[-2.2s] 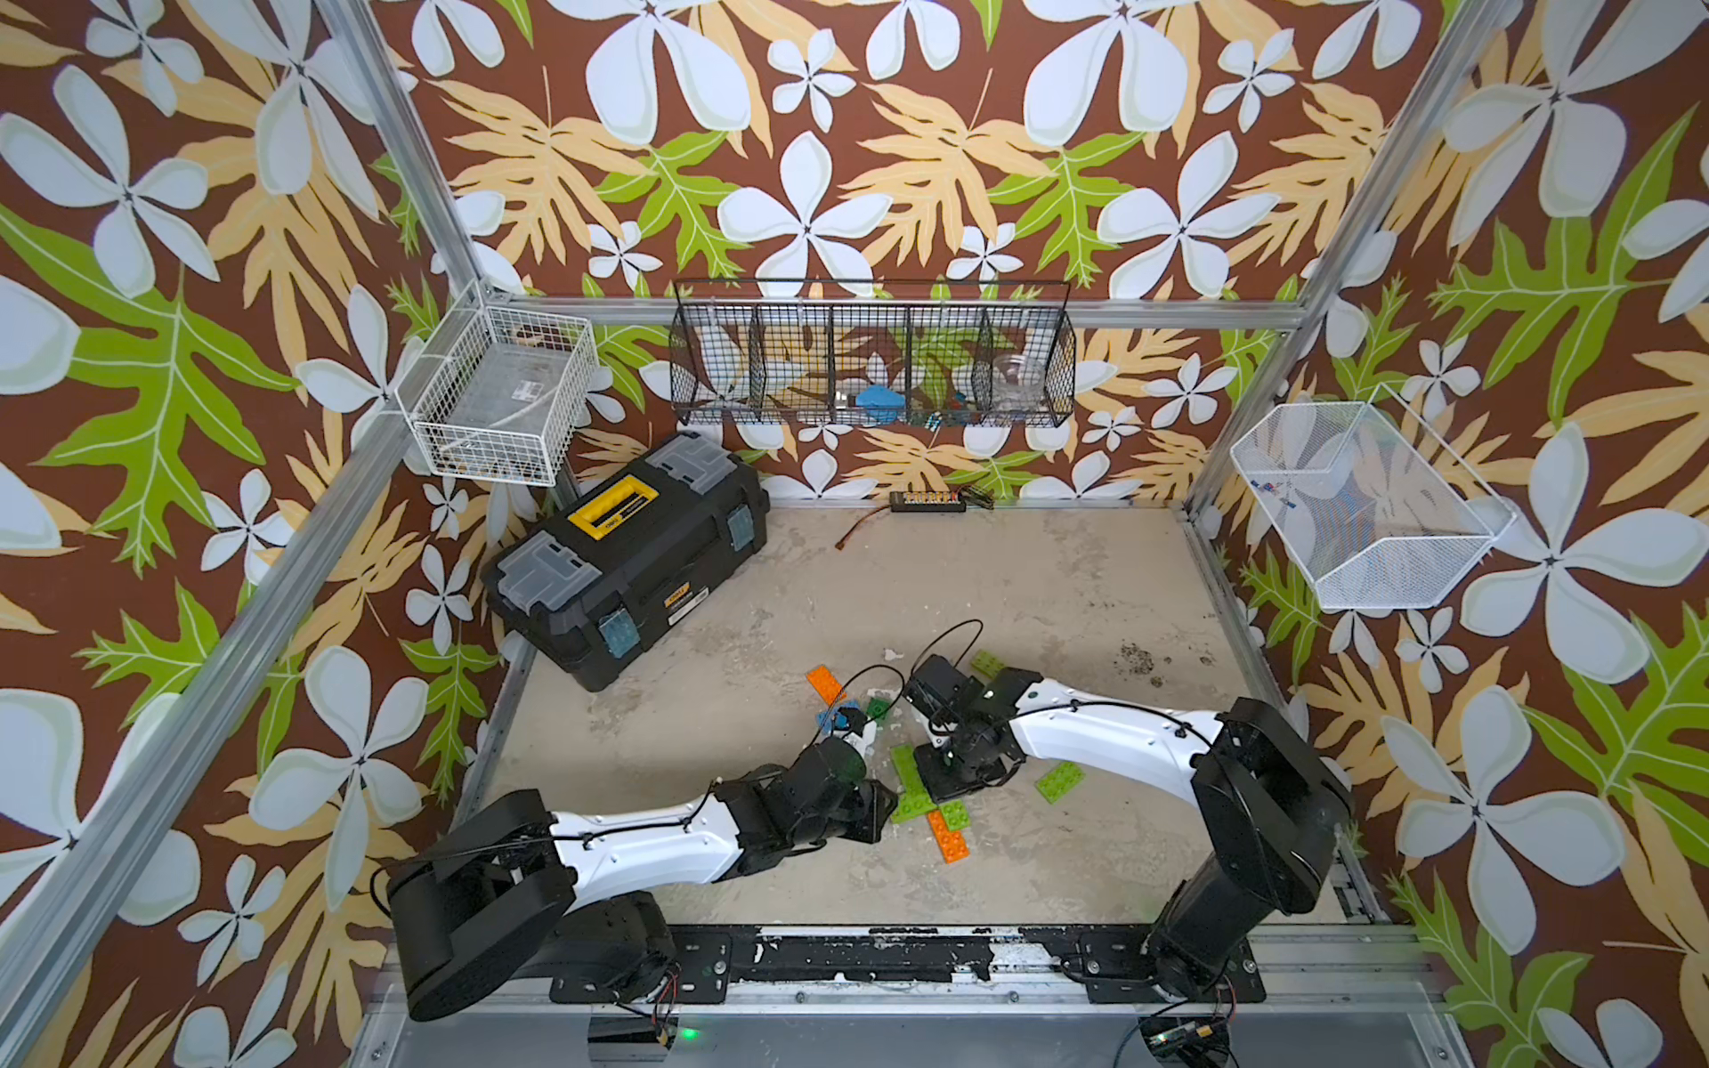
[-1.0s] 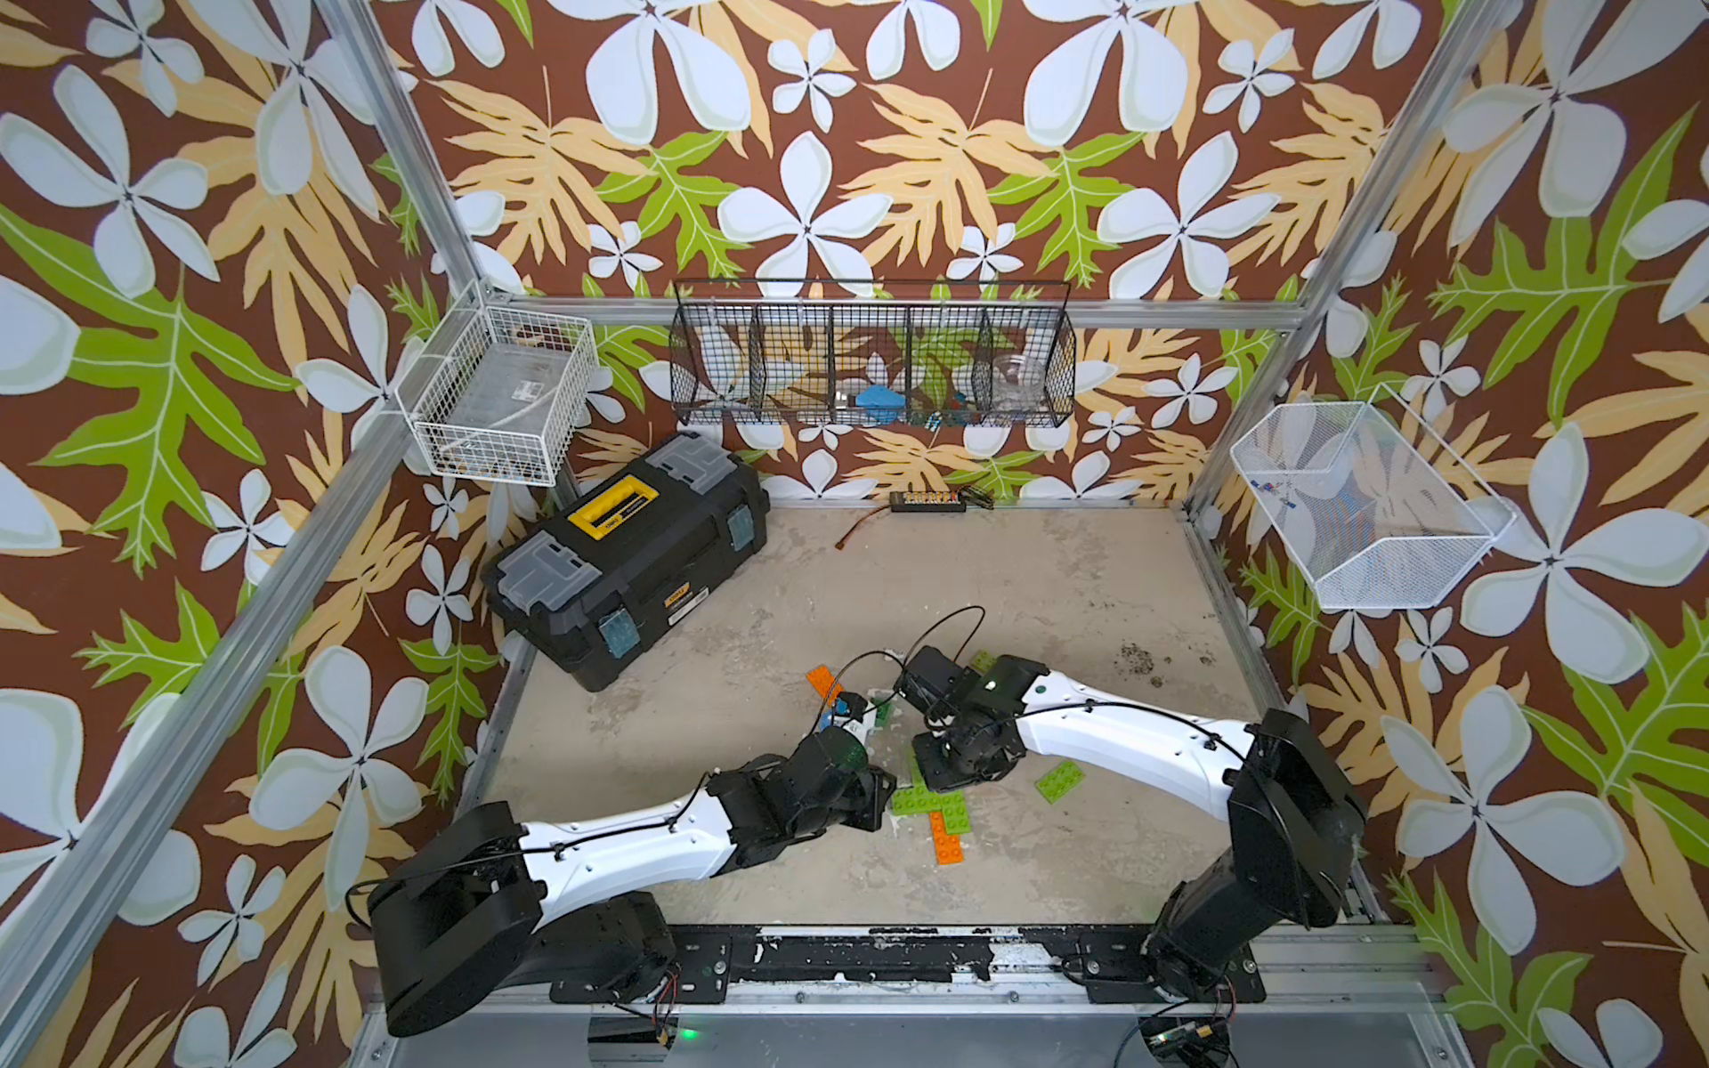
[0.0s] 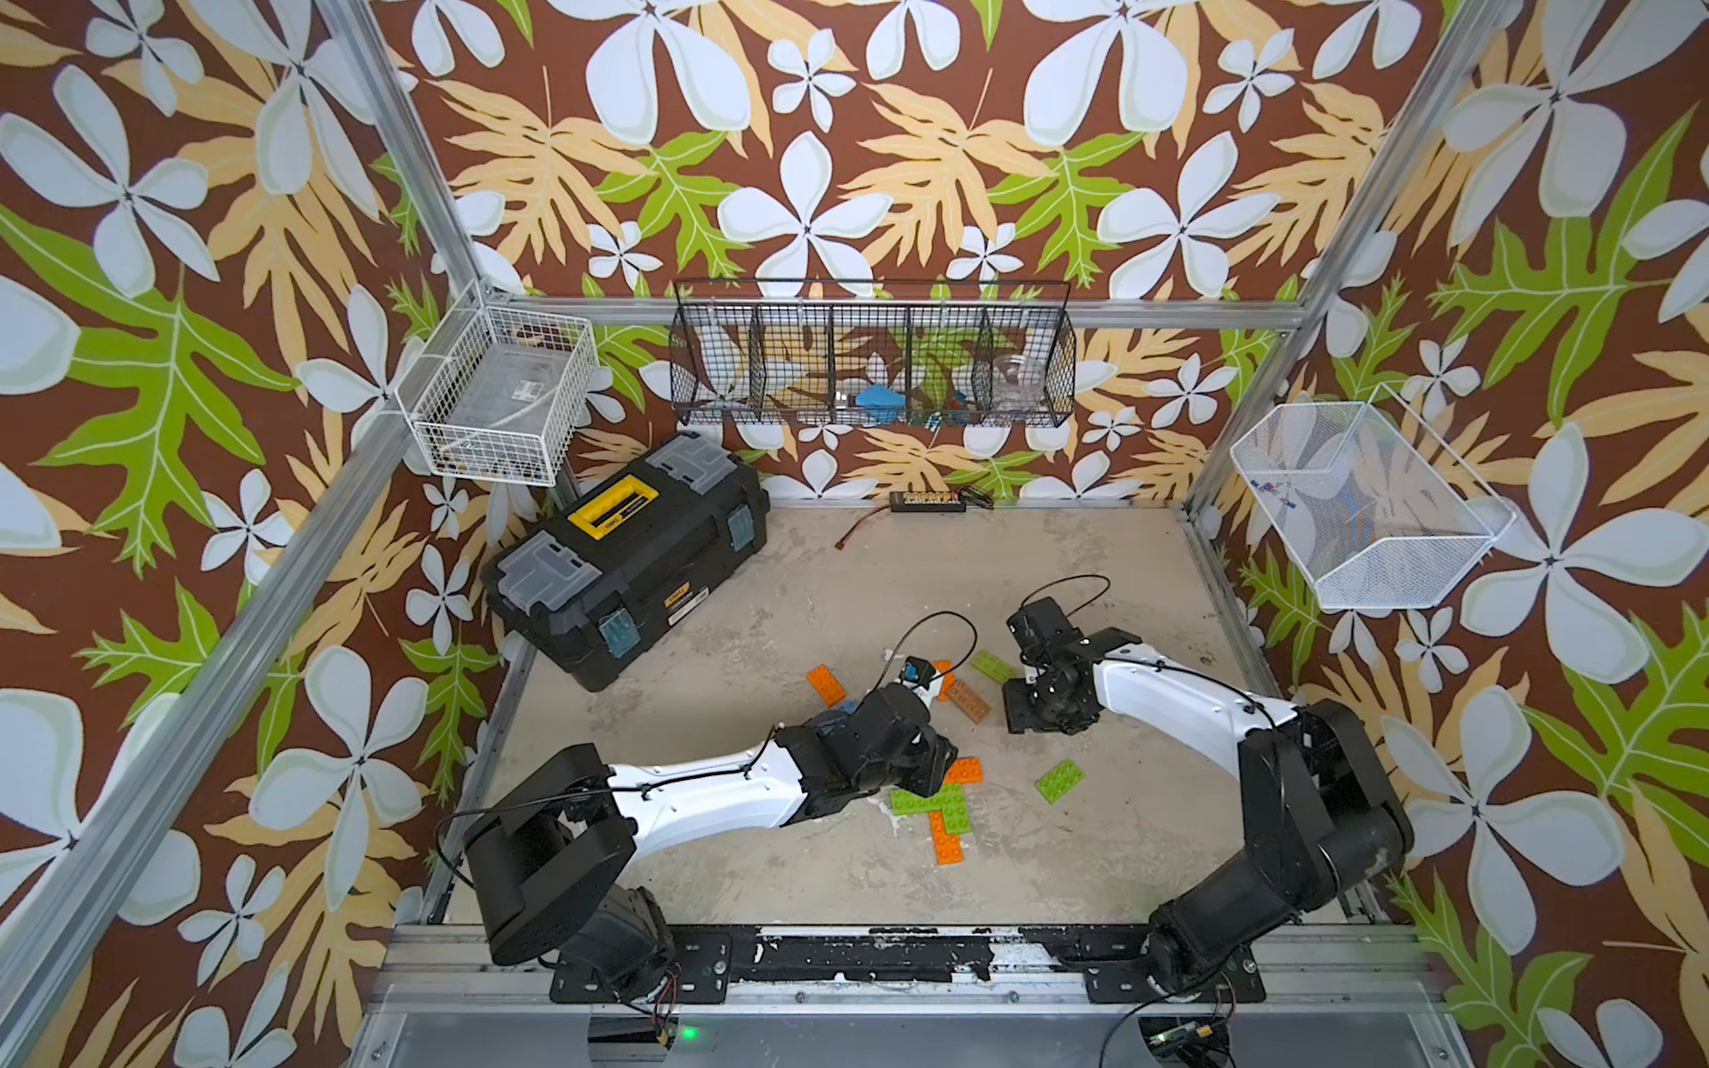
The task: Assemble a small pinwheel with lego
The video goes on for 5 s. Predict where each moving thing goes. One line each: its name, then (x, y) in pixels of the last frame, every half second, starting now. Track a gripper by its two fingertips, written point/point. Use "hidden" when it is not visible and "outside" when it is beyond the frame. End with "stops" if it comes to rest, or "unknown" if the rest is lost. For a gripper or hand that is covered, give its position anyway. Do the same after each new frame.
small lime square brick: hidden hidden hidden (932, 686) (919, 690) (902, 672) (906, 651) (906, 649) (905, 651) (944, 666) hidden
robot's left gripper: (926, 743)/(955, 754) (903, 736)/(940, 748) (847, 655)/(910, 699) (882, 652)/(927, 717) (920, 685)/(930, 702) (899, 663)/(912, 678) (907, 650)/(918, 655) (908, 654)/(918, 657) (910, 656)/(919, 659) (895, 656)/(925, 663) (817, 705)/(879, 702)
robot's right gripper: (1011, 720)/(1049, 719) (1014, 717)/(1031, 716) (978, 655)/(995, 657) (917, 689)/(929, 688) (907, 692)/(918, 692) (960, 637)/(993, 632) (935, 697)/(983, 626) (908, 679)/(948, 618) (896, 681)/(917, 643) (925, 668)/(942, 648) (1000, 767)/(1018, 762)

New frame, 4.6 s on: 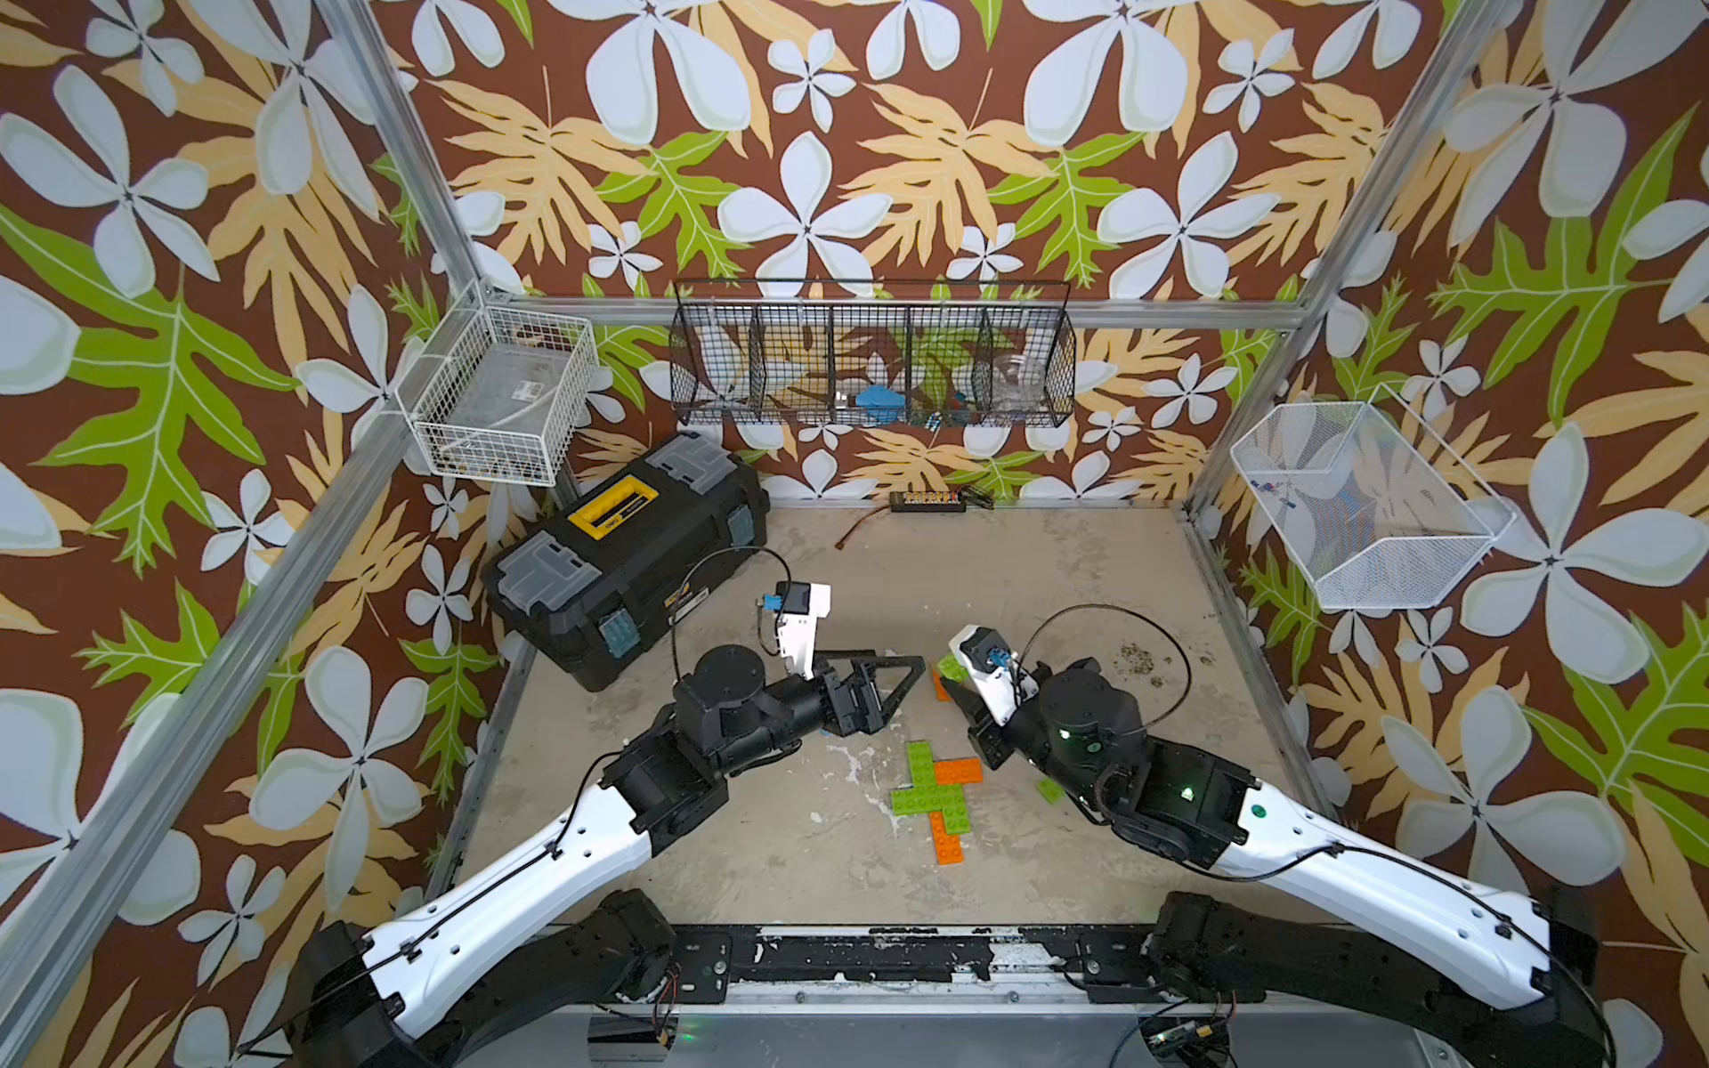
green and orange lego pinwheel: (937, 798) (937, 798) (937, 798) (937, 798) (937, 798) (937, 798) (937, 798) (937, 798) (937, 798) (937, 798) (959, 766)
robot's left gripper: (875, 655)/(920, 661) (812, 710)/(874, 707) (811, 716)/(871, 716) (823, 724)/(882, 728) (825, 725)/(883, 730) (843, 752)/(903, 755) (820, 761)/(869, 748) (824, 753)/(871, 742) stops
robot's right gripper: (945, 678)/(963, 662) (1002, 765)/(1020, 761) (998, 768)/(1019, 764) (994, 761)/(1022, 755) (1000, 763)/(1021, 759) (978, 743)/(1000, 740) (940, 772)/(962, 771) (931, 787)/(953, 785) (925, 786)/(947, 783) (927, 792)/(949, 789) (952, 743)/(975, 743)

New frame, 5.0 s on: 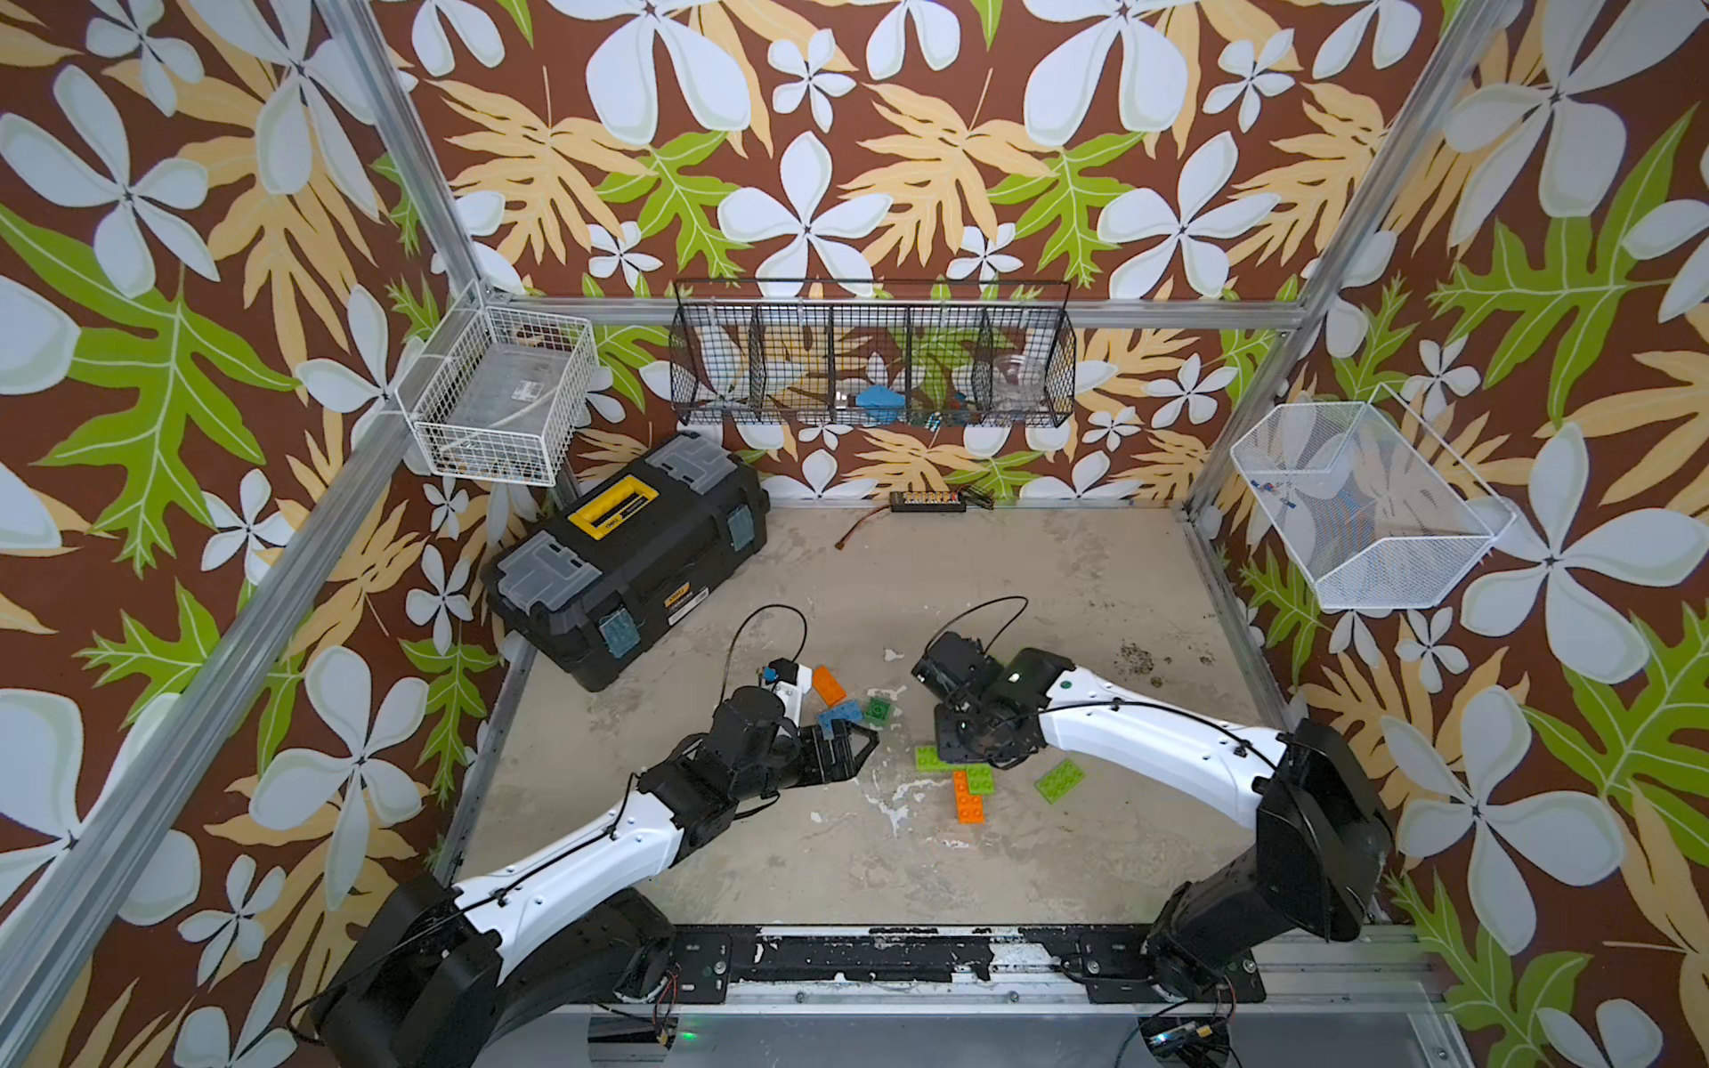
green and orange lego pinwheel: (959, 766) (985, 712) (1012, 657) (1028, 625) (1028, 625) hidden (1028, 625) stops
robot's left gripper: (827, 746)/(876, 738) (868, 673)/(924, 670) (887, 661)/(943, 662) (884, 669)/(940, 670) (870, 669)/(926, 672) (835, 744)/(887, 746) (838, 751)/(890, 753) stops
robot's right gripper: (952, 744)/(974, 743) (1027, 633)/(1048, 633) (1020, 603)/(1038, 601) (1020, 614)/(1043, 613) (1029, 605)/(1068, 604) (954, 686)/(1005, 670) (943, 707)/(973, 694) (947, 708)/(977, 695) (955, 713)/(974, 707) (965, 779)/(986, 772) (924, 784)/(962, 777)

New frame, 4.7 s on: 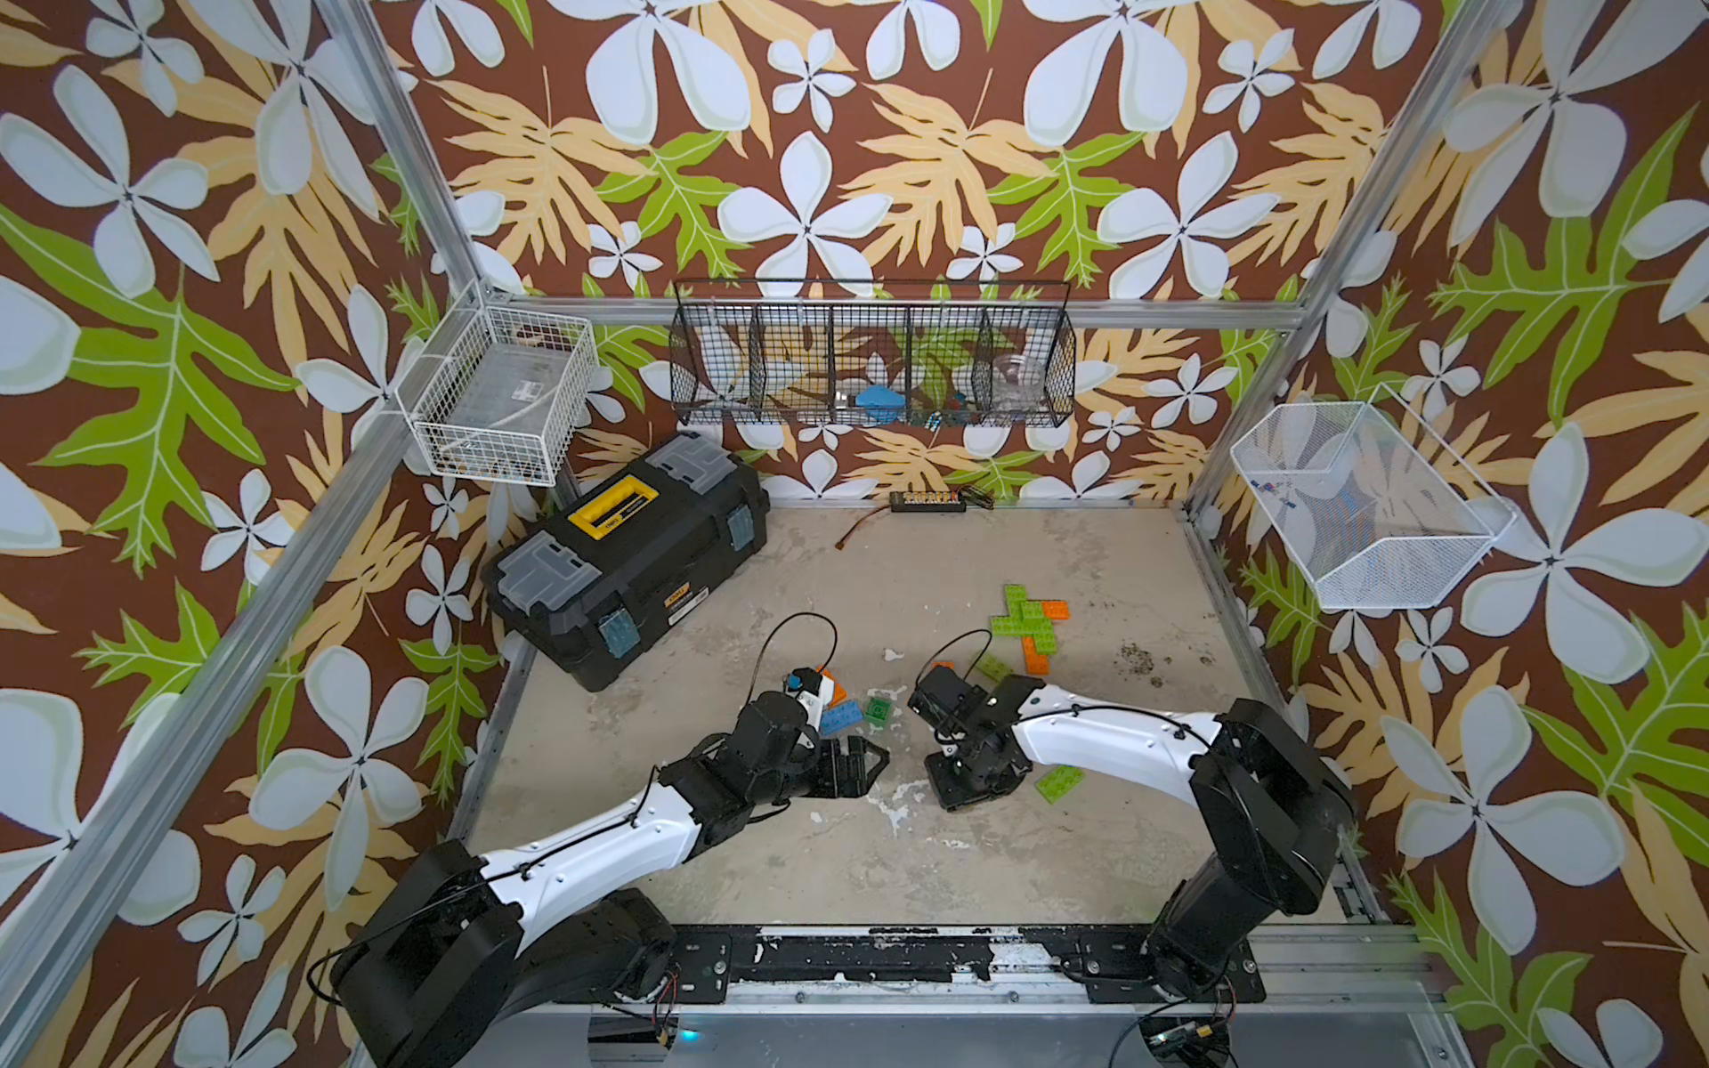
orange lego brick: (943, 678) (944, 680) (946, 682) (948, 684) (937, 718) (927, 753) stops
robot's left gripper: (837, 758)/(887, 758) (844, 748)/(896, 747) (868, 672)/(919, 670) (862, 674)/(913, 672) (837, 718)/(888, 716) (820, 753)/(869, 748) (818, 757)/(868, 752) (817, 758)/(867, 754) (896, 769)/(948, 785) stops
robot's right gripper: (942, 801)/(964, 794) (942, 742)/(979, 739) (927, 661)/(962, 659) (932, 676)/(954, 675) (935, 709)/(954, 708) (913, 741)/(933, 740) (917, 748)/(937, 746) (906, 750)/(944, 747) (1020, 754)/(1047, 759) (1040, 771)/(1079, 787) (1023, 743)/(1057, 750)

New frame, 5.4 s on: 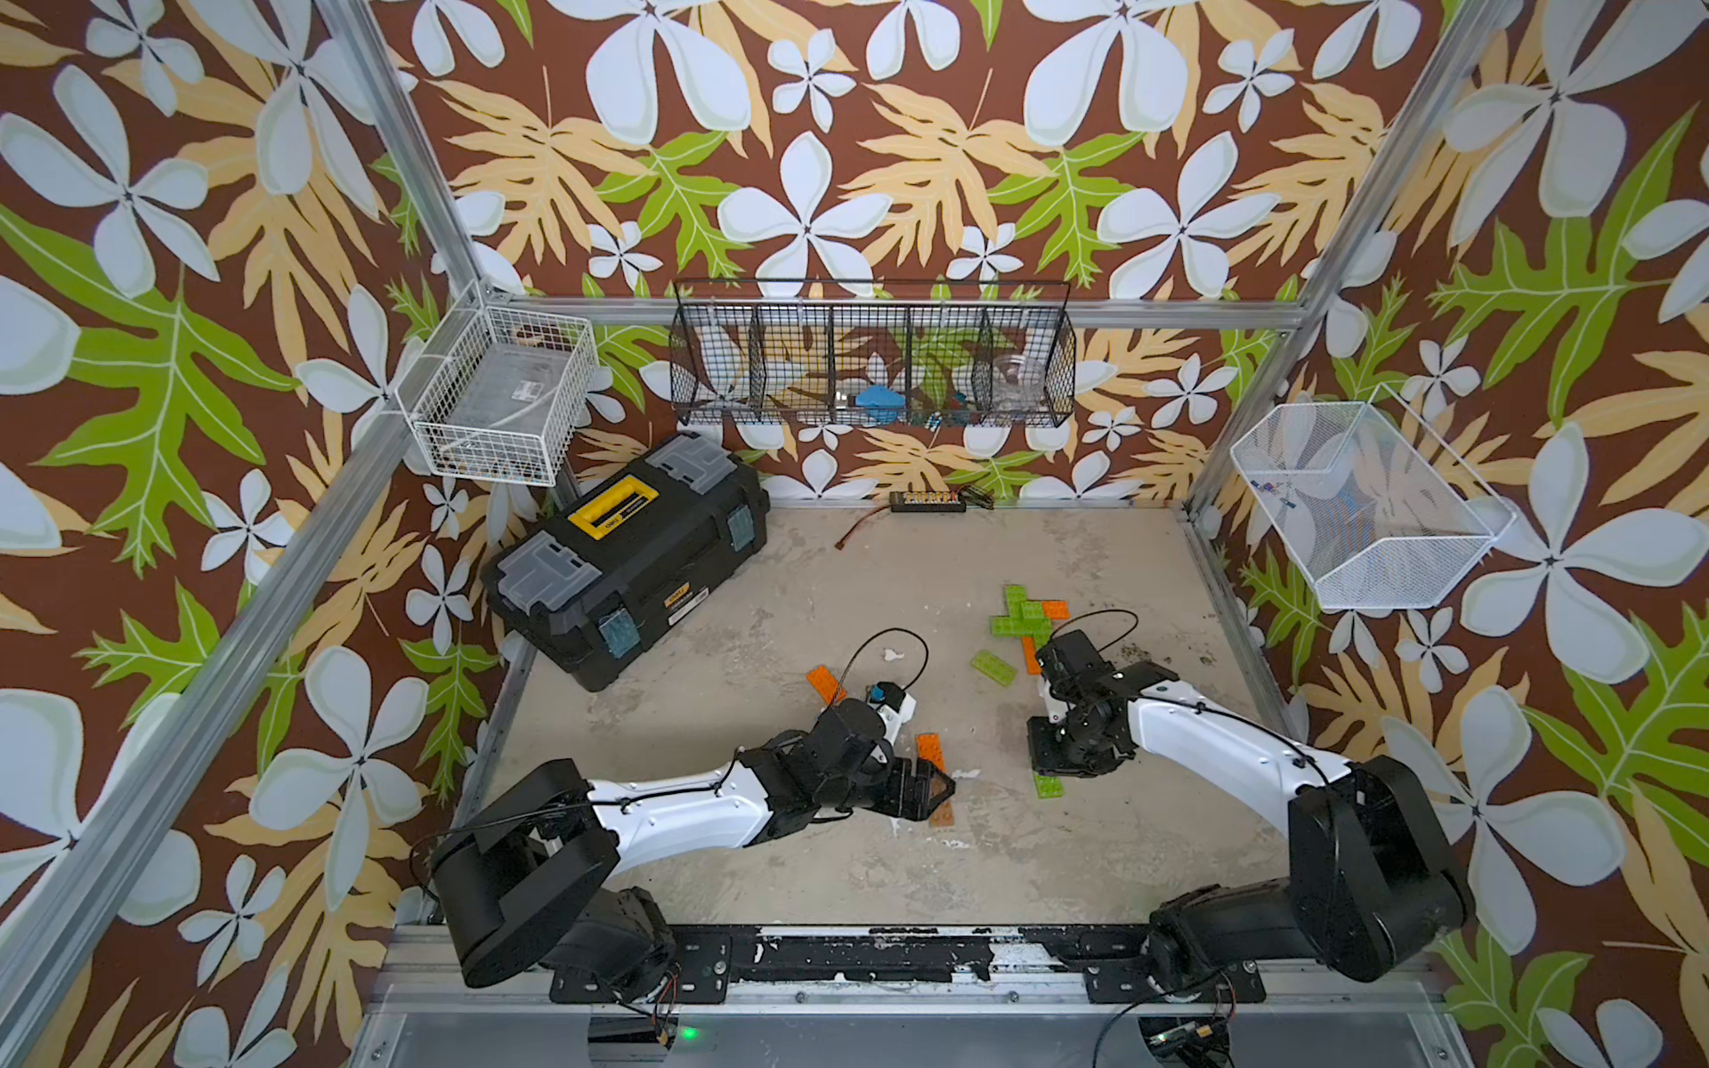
lime lego brick: (1047, 774) (1047, 774) (1047, 774) (1047, 774) (1047, 774) (996, 768) (956, 774) (949, 777) (946, 777) (949, 782) (956, 791)
robot's left gripper: (909, 778)/(953, 788) (916, 782)/(960, 794) (917, 781)/(961, 794) (917, 781)/(961, 794) (917, 780)/(961, 793) (881, 764)/(925, 770) (863, 767)/(908, 772) stops
robot's right gripper: (1033, 766)/(1053, 766) (1032, 771)/(1046, 771) (1031, 768)/(1044, 768) (1034, 774)/(1043, 773) (1037, 774)/(1041, 774) (993, 762)/(997, 761) (945, 771)/(949, 771) (939, 776)/(943, 776) (939, 778)/(943, 778) (938, 781)/(942, 780) (938, 784)/(961, 780)

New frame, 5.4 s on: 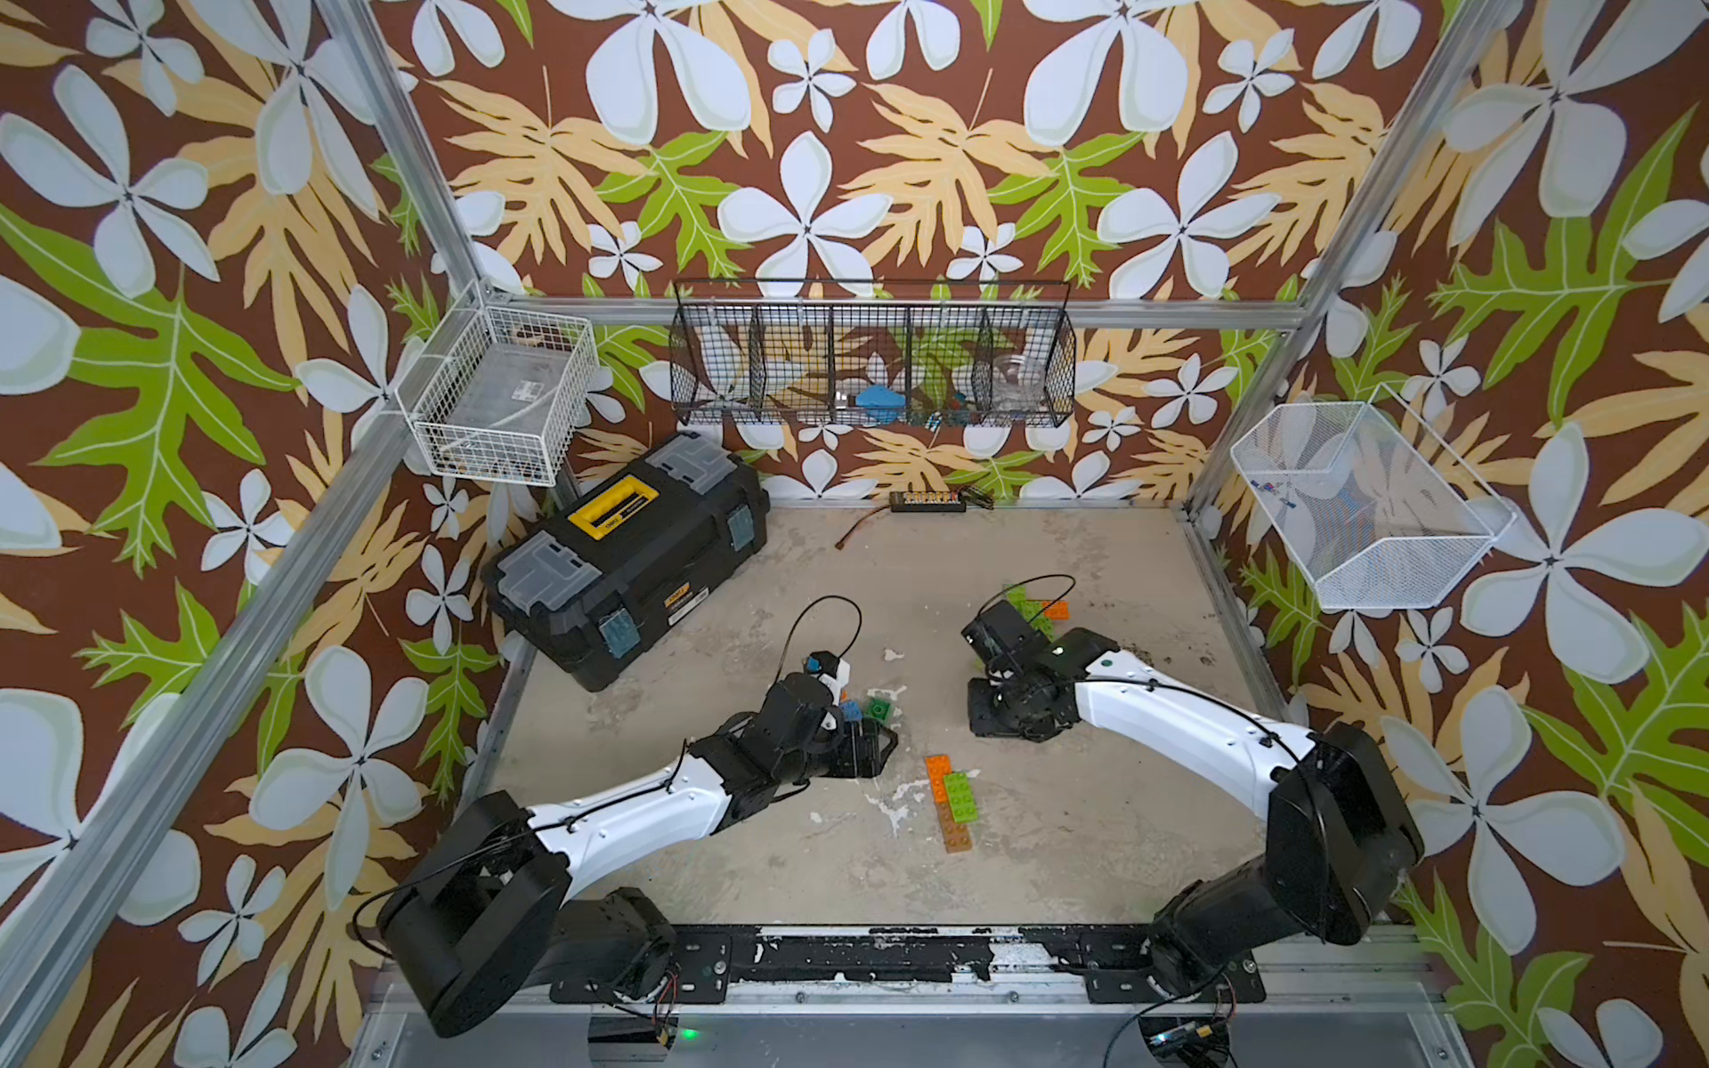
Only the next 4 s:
robot's left gripper: (851, 739)/(896, 740) (878, 680)/(925, 683) (877, 684)/(924, 688) (873, 704)/(919, 708) (874, 732)/(917, 737) (876, 729)/(920, 734) (876, 728)/(920, 733) (873, 734)/(916, 740) (857, 775)/(901, 778)
robot's right gripper: (975, 722)/(999, 723) (974, 637)/(997, 642) (967, 647)/(991, 651) (963, 669)/(986, 672) (963, 681)/(979, 681) (966, 688)/(980, 688) (974, 690)/(978, 690) (969, 708)/(973, 708) (948, 758)/(952, 756)

